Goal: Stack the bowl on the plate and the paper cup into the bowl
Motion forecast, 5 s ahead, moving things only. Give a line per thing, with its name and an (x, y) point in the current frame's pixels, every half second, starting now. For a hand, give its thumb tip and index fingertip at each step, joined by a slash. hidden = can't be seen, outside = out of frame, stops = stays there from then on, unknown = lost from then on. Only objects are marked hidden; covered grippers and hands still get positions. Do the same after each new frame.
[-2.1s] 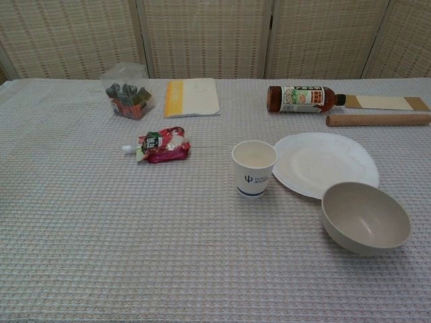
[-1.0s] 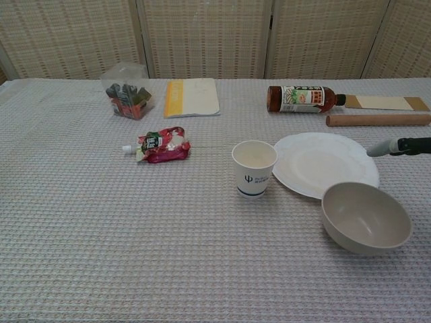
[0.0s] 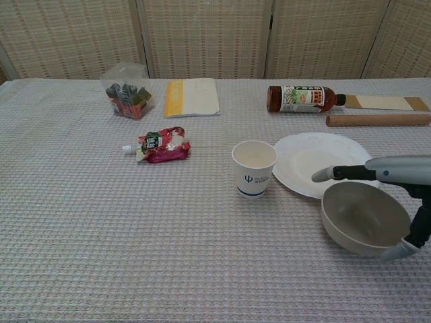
beige bowl: (366, 219) (367, 207) (365, 171) (347, 153) (340, 144) (336, 151) stops
five-fingered robot hand: (380, 258)/(312, 179) (375, 239)/(314, 163) (367, 198)/(317, 126) (343, 172)/(307, 110) (333, 160)/(304, 106) (327, 167)/(300, 115) (326, 169)/(299, 119) (328, 169)/(300, 118) (334, 162)/(303, 110) (347, 150)/(310, 93) (313, 151)/(271, 93)

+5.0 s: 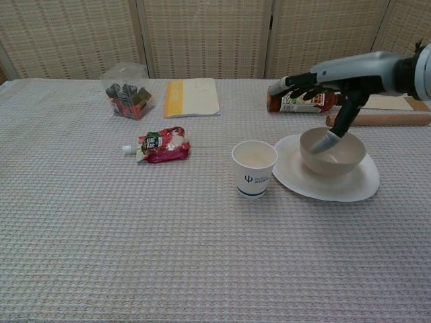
white paper cup: (254, 169) (254, 169) (253, 168) (260, 148) (299, 107) (339, 106) (353, 126) (342, 135) (338, 140) (336, 143) (335, 144)
five-fingered robot hand: (310, 151)/(268, 93) (261, 182)/(224, 127) (257, 177)/(232, 139) (261, 153)/(248, 124) (301, 113)/(288, 82) (341, 110)/(329, 80) (356, 130)/(341, 101) (343, 138)/(329, 111) (338, 145)/(327, 117) (353, 136)/(332, 100) (379, 117)/(342, 68)

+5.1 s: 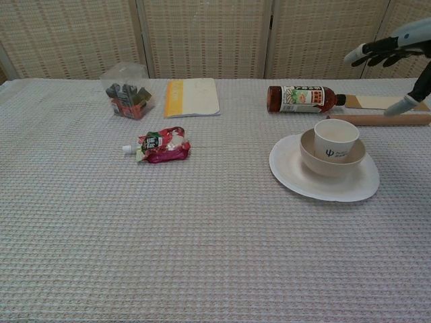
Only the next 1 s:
robot's right hand: (372, 82) outside outside

